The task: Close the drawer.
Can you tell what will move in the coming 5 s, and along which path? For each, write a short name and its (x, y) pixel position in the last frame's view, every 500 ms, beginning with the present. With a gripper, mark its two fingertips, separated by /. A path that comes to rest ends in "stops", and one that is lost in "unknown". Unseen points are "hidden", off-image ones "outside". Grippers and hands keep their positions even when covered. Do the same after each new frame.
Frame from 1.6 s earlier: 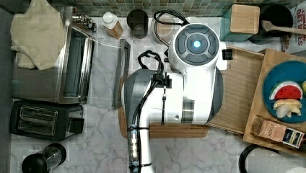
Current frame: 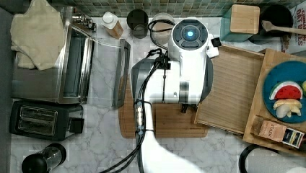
wooden drawer: (231, 89) (231, 89) (231, 89) (231, 89) (231, 89) (232, 89) (236, 90) (243, 92) (258, 96) (275, 100) (279, 102)
gripper: (183, 69)/(179, 67) (183, 64)/(178, 62) (182, 70)/(178, 68) (189, 71)/(185, 70) (186, 72)/(183, 70) (189, 76)/(185, 75) (193, 76)/(190, 76) (201, 79)/(198, 79) (215, 83)/(211, 82) (233, 88)/(229, 87) (240, 90)/(236, 89)

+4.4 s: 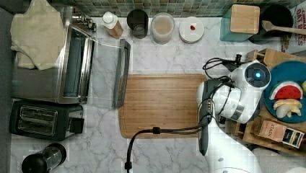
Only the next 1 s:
wooden drawer: (272, 99) (279, 102) (280, 102)
gripper: (230, 87)/(226, 86) (240, 90)/(236, 89) (240, 90)/(236, 89)

